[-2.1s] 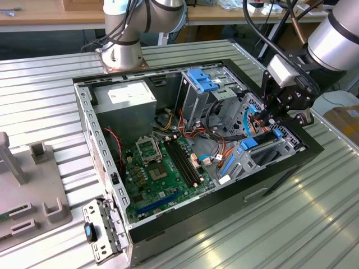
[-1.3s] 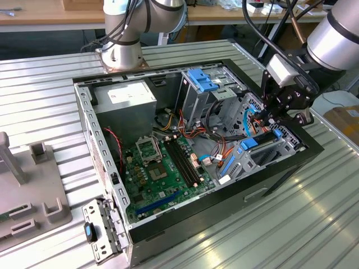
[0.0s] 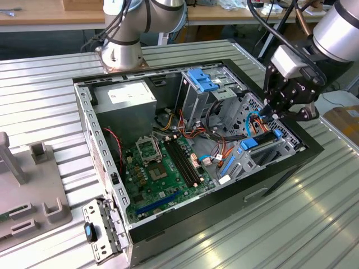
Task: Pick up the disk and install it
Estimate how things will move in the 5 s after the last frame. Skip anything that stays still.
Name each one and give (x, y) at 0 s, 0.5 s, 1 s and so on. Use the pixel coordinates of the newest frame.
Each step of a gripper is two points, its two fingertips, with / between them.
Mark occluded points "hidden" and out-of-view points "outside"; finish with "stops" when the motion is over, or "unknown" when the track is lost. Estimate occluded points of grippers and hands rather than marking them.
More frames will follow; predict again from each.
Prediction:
gripper: (265, 114)/(269, 119) (267, 112)/(271, 118) (267, 115)/(271, 120) (266, 117)/(269, 122) (267, 118)/(268, 121) (267, 118)/(268, 121) (267, 121)/(269, 123) (269, 126)/(271, 129) (266, 129)/(268, 131) stops

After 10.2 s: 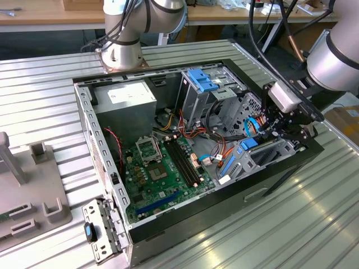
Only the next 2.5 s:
gripper: (265, 129)/(269, 134) (272, 119)/(276, 124) (275, 113)/(279, 118) (269, 109)/(273, 114) stops

